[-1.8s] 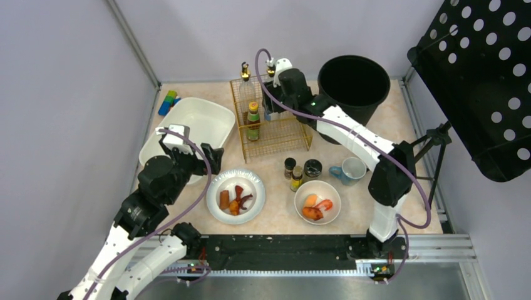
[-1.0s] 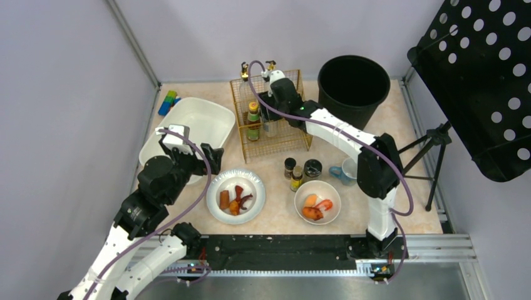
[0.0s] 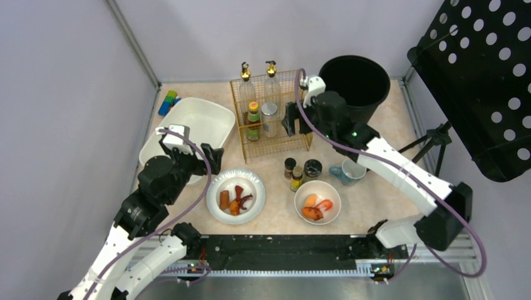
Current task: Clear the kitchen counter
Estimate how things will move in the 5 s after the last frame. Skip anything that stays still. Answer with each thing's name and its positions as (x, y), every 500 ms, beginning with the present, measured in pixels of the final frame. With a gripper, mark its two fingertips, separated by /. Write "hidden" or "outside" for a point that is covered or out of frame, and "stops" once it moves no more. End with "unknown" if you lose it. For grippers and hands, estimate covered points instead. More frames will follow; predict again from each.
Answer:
small yellow-label bottle: (296, 179) (296, 179) (296, 179) (296, 179) (296, 179) (296, 180) (287, 166) (267, 135) (258, 130) (260, 140) (260, 139)
robot's right gripper: (283, 121)/(303, 114) (287, 155)/(304, 144) (287, 170)/(301, 161) (289, 172)/(299, 165) (291, 174)/(299, 169) (292, 173)/(298, 169) (284, 157)/(290, 153) (263, 127)/(270, 122) (252, 121)/(258, 117) (254, 132)/(260, 128) (249, 135)/(261, 128)

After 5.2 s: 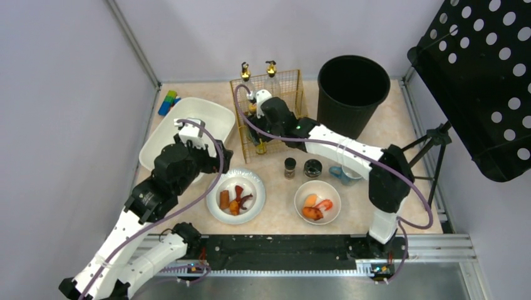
small spice shaker with black cap: (290, 167) (290, 167) (290, 167) (290, 167) (290, 167) (290, 167) (289, 168) (286, 167) (280, 159) hidden hidden
round glass jar with black lid: (312, 170) (312, 170) (312, 170) (312, 170) (312, 170) (314, 169) (317, 159) (318, 136) (315, 121) (305, 109) (297, 100)
robot's left gripper: (206, 147)/(231, 151) (226, 150)/(249, 152) (259, 160)/(282, 164) (271, 156)/(294, 159) (273, 161)/(296, 164) (277, 161)/(299, 164) (287, 161)/(298, 162) (285, 161)/(295, 163) (276, 153)/(287, 155) (271, 144)/(282, 147) (273, 130)/(284, 132)
robot's right gripper: (251, 136)/(265, 127) (279, 127)/(299, 118) (305, 157)/(323, 150) (309, 166)/(321, 162) (312, 162)/(316, 161) (313, 162)/(316, 161) (319, 154)/(322, 153) (319, 125)/(323, 124) (317, 110)/(321, 109) (305, 94)/(308, 93) (297, 87)/(300, 86)

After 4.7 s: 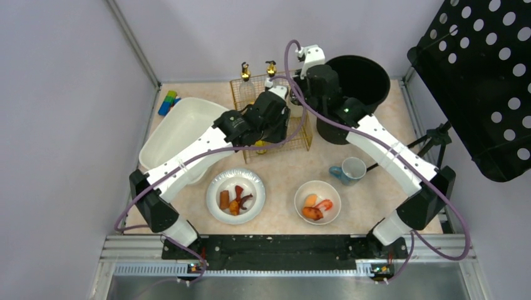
small spice shaker with black cap: hidden hidden hidden (275, 128) (280, 129) (287, 129) (280, 131) stops
round glass jar with black lid: (299, 102) (295, 99) (293, 109) (292, 118) (292, 118) hidden (292, 118) stops
robot's left gripper: (273, 133)/(285, 135) (269, 126)/(280, 128) (270, 122)/(281, 123) (273, 123)/(284, 125) (276, 125)/(287, 126) (286, 124)/(296, 125) (275, 128)/(286, 130) (274, 128)/(285, 130) (275, 132)/(285, 134) (273, 131)/(283, 132) (275, 126)/(291, 128)
robot's right gripper: (298, 87)/(302, 86) (295, 84)/(299, 84) (289, 95)/(293, 95) (290, 103)/(294, 102) (283, 105)/(301, 102) (297, 105)/(317, 101) (301, 97)/(322, 95) (303, 91)/(325, 89) (317, 78)/(341, 78) (314, 91)/(337, 90) (313, 91)/(336, 90)

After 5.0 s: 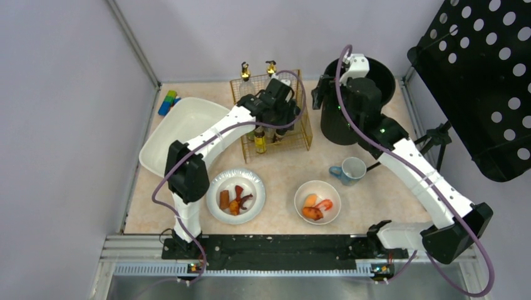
robot's left gripper: (276, 125)/(292, 127) (278, 109)/(296, 111) (251, 106)/(271, 108) (231, 162)/(249, 162) (228, 181)/(244, 178) (214, 194)/(229, 184) (199, 202)/(212, 188) (197, 212)/(210, 197) (205, 216)/(217, 202) (207, 216)/(218, 205) (210, 214)/(218, 205)
robot's right gripper: (313, 91)/(336, 90) (315, 91)/(338, 90) (310, 107)/(330, 102) (292, 153)/(306, 146) (275, 175)/(288, 171) (263, 183)/(274, 180) (256, 188)/(267, 186) (251, 189)/(260, 188) (251, 190)/(259, 188) (250, 190)/(257, 189) (247, 191)/(253, 190)

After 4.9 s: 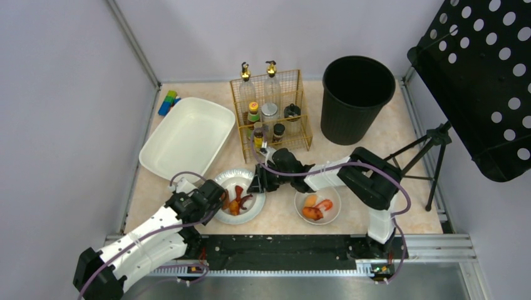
white paper plate: (236, 196) (232, 198) (232, 199) (235, 198) (243, 190) (257, 157) (274, 114) (303, 81) (336, 70) (356, 66) (362, 71)
brown toy sausage: (225, 200) (222, 201) (223, 201) (226, 200) (233, 192) (246, 156) (264, 111) (295, 76) (329, 65) (350, 61) (356, 67)
orange toy chicken drumstick: (236, 202) (232, 205) (232, 205) (235, 204) (243, 197) (255, 164) (271, 120) (296, 86) (327, 74) (347, 69) (353, 76)
dark red toy tentacle: (245, 201) (241, 203) (241, 203) (244, 203) (252, 196) (265, 165) (281, 125) (304, 94) (333, 83) (351, 78) (355, 83)
robot's left gripper: (210, 215)/(218, 205) (209, 216)/(217, 207) (205, 214)/(219, 201) (202, 198)/(216, 186) (196, 177)/(210, 166) (194, 173)/(208, 163) (209, 175)/(224, 167) (218, 173)/(233, 166) (223, 174)/(238, 168) stops
robot's right gripper: (247, 191)/(254, 190) (247, 191)/(248, 191) (246, 191)/(248, 190) (250, 193)/(251, 193) (259, 186)/(260, 186) (275, 155)/(276, 155) (294, 116)/(295, 117) (320, 90)/(322, 92) (349, 84)/(350, 86) (369, 79)/(370, 81) (374, 83)/(375, 86)

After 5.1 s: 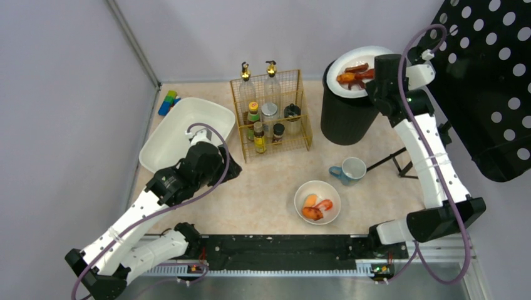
white paper plate: (363, 72) (370, 74) (369, 75) (368, 76) (370, 77) (370, 77) (371, 78) (369, 82) (361, 85) (361, 80) (362, 75)
brown toy sausage: (357, 68) (363, 71) (363, 73) (362, 74) (362, 74) (364, 75) (366, 76) (363, 80) (353, 89) hidden hidden
orange toy chicken drumstick: (353, 77) (359, 80) (359, 83) (357, 84) (357, 84) (359, 85) (361, 85) (359, 89) (348, 99) hidden hidden
dark red toy tentacle: (356, 85) (362, 86) (362, 88) (361, 89) (361, 90) (363, 91) (365, 91) (364, 95) (355, 103) hidden hidden
robot's right gripper: (375, 84)/(376, 86) (382, 85)/(383, 87) (381, 84)/(383, 86) (379, 86)/(380, 88) (380, 87)/(382, 89) (381, 90)/(382, 92) (384, 90)/(385, 92) (382, 90)/(384, 92) (373, 92)/(375, 93) (369, 78)/(371, 78) (368, 76)/(370, 76)

